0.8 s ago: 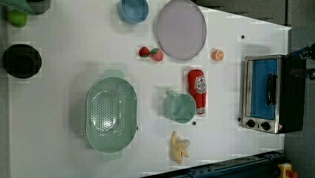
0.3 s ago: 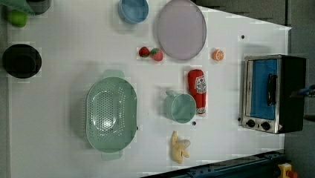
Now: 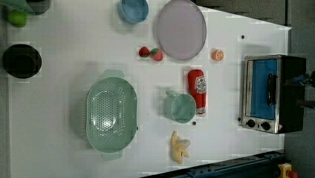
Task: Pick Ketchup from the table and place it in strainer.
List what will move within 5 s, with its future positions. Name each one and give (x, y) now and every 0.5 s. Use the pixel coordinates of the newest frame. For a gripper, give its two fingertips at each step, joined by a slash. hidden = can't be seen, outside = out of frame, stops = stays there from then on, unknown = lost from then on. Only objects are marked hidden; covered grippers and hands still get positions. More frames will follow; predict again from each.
red plush ketchup bottle: (198, 91) (198, 91) (198, 91) (198, 91) (199, 91) (211, 92) (237, 92) (221, 95) (160, 113) (120, 125) (112, 124)
black robot gripper: (284, 83)/(296, 102) (232, 88)/(249, 93) (214, 85)/(225, 87) (198, 84)/(205, 85) (193, 89)/(200, 89) (204, 87)/(212, 89) (230, 87)/(239, 89) (212, 90)/(222, 92) (150, 109)/(161, 111) (109, 121)/(120, 123) (107, 115)/(117, 116)

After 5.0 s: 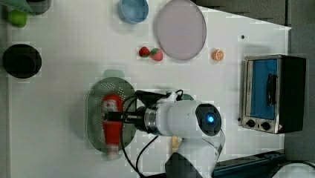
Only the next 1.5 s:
black robot gripper: (104, 117)/(113, 117) (142, 101)/(156, 105) (194, 79)/(215, 94) (264, 73)/(282, 96)

